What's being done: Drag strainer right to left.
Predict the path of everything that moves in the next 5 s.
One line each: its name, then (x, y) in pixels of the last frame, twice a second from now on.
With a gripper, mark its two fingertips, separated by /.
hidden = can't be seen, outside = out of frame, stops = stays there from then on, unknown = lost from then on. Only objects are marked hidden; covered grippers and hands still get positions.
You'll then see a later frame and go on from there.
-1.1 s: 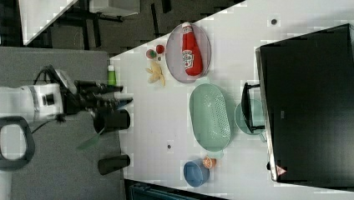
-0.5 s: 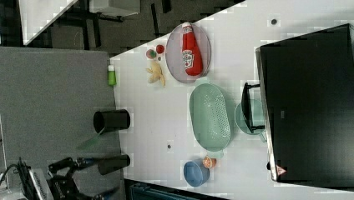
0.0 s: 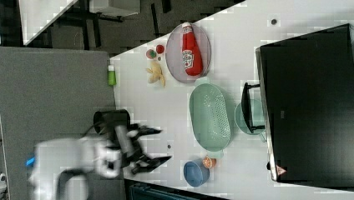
green oval strainer: (211, 117) (211, 117) (211, 117) (208, 117) (203, 117) (195, 117) (184, 117) (174, 117) (164, 118) (156, 121) (148, 122)
black robot gripper: (163, 131)/(172, 157) (183, 122)/(189, 146) (203, 112)/(207, 136) (206, 109)/(208, 131) (202, 108)/(205, 129) (195, 108)/(197, 128) (184, 108)/(187, 128) (174, 108)/(176, 128) (164, 110)/(166, 128) (155, 113)/(157, 130) (148, 115)/(150, 132)

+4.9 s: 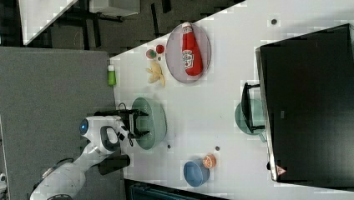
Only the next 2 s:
black robot gripper: (149, 115)/(150, 131) (147, 115)/(149, 132) (139, 113)/(141, 131) (116, 97)/(122, 118) (107, 70)/(123, 91)

